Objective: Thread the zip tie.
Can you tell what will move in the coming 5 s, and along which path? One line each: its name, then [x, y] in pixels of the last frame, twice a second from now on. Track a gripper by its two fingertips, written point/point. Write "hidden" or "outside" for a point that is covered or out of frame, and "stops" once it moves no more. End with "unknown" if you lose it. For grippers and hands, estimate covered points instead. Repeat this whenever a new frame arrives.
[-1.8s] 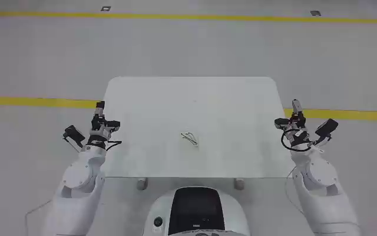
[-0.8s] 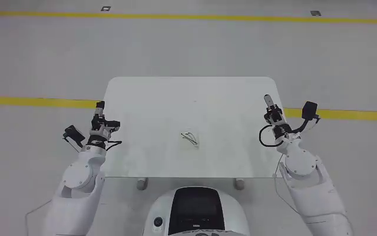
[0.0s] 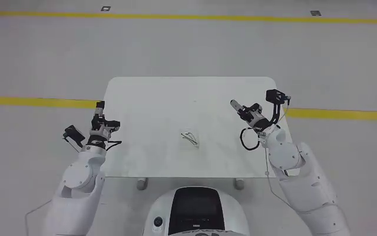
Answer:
robot's right gripper: [230, 101]/[252, 108] [216, 118]/[243, 115] [207, 127]/[235, 119] [201, 138]/[227, 125] [198, 140]/[224, 125] [187, 145]/[208, 123] [183, 150]/[203, 128] [183, 150]/[203, 127] [177, 145]/[197, 123] [176, 147]/[195, 126] [176, 147]/[195, 126]

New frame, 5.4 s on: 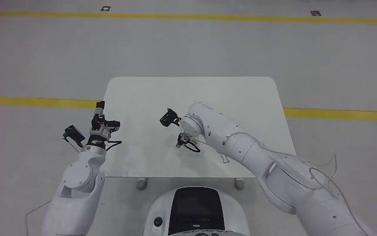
robot's right gripper: [176, 148]/[195, 126] [177, 149]/[196, 127] [176, 147]/[194, 126] [182, 140]/[189, 132] [184, 140]/[190, 134] [185, 141]/[190, 135] [186, 140]/[189, 137] [186, 142]/[189, 138] [186, 142]/[188, 140] [185, 142]/[188, 138] [186, 142]/[190, 138]

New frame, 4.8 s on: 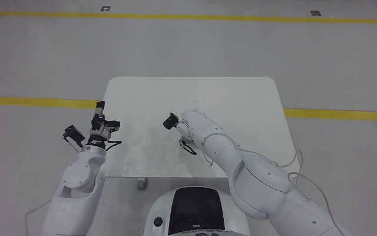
black zip tie: [189, 138] [189, 138] [189, 138] [188, 137] [186, 135] [184, 133] [182, 131] [179, 129] [177, 127] [178, 119] [180, 107]
robot's right gripper: [186, 142]/[189, 138] [186, 142]/[190, 139] [189, 141]/[189, 141] [187, 139]/[187, 139] [186, 135]/[186, 135] [185, 132]/[185, 131] [183, 130]/[183, 130] [180, 128]/[181, 128] [180, 128]/[181, 128] [173, 120]/[173, 120] [176, 114]/[176, 114]

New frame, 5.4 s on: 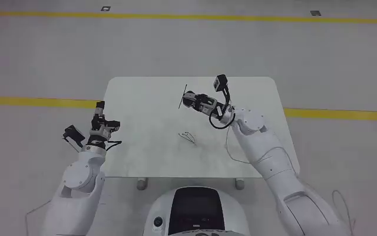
black zip tie: [183, 97] [183, 96] [183, 95] [183, 95] [183, 96] [183, 97] [178, 100] [176, 102] [176, 103] [174, 104] [172, 103]
robot's left gripper: [114, 122]/[100, 102] [114, 122]/[100, 102] [116, 118]/[129, 111] [112, 115]/[138, 115] [108, 113]/[141, 116] [108, 111]/[148, 123] [114, 108]/[149, 124] [124, 104]/[153, 126] [134, 101]/[152, 130] [137, 100]/[154, 130] [142, 99]/[158, 128]
robot's right gripper: [183, 94]/[183, 95] [184, 94]/[184, 94] [184, 93]/[184, 93] [185, 93]/[185, 94] [188, 91]/[188, 91] [184, 95]/[184, 95] [179, 98]/[179, 98] [177, 100]/[177, 100] [177, 101]/[177, 101] [176, 102]/[176, 102] [174, 100]/[174, 100]

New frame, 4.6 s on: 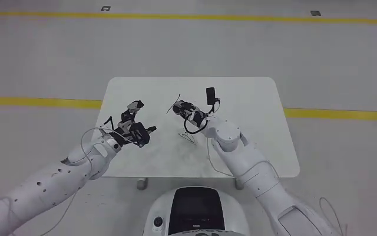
black zip tie: [174, 104] [171, 103] [168, 105] [165, 107] [162, 108] [161, 109] [160, 110] [160, 110] [158, 109] [156, 108] [154, 107]
robot's left gripper: [138, 99]/[155, 128] [143, 99]/[158, 128] [141, 96]/[157, 125] [148, 99]/[158, 121] [152, 104]/[157, 117] [153, 106]/[157, 114] [154, 108]/[156, 113] [156, 111]/[156, 111] [156, 112]/[156, 112] [154, 113]/[155, 113] [150, 105]/[150, 105]
robot's right gripper: [175, 102]/[175, 103] [173, 101]/[173, 102] [170, 103]/[170, 104] [166, 105]/[167, 105] [163, 106]/[163, 106] [162, 108]/[162, 108] [162, 108]/[162, 108] [161, 108]/[161, 108] [161, 105]/[164, 111] [171, 97]/[177, 119] [171, 97]/[177, 119]

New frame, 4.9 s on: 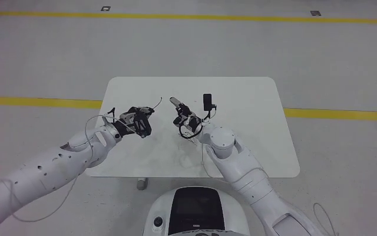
black zip tie: [154, 107] [151, 104] [148, 94] [150, 90] [156, 97] [157, 86] [162, 87] [166, 95] [158, 94] [157, 98] [159, 105]
robot's left gripper: [152, 107]/[152, 108] [147, 100]/[147, 100] [147, 94]/[147, 95] [149, 90]/[149, 90] [155, 98]/[155, 98] [154, 86]/[154, 87] [162, 85]/[163, 85] [168, 97]/[168, 97] [160, 94]/[160, 94] [155, 99]/[156, 99] [158, 109]/[158, 109]
robot's right gripper: [171, 97]/[177, 119] [188, 96]/[189, 118] stops

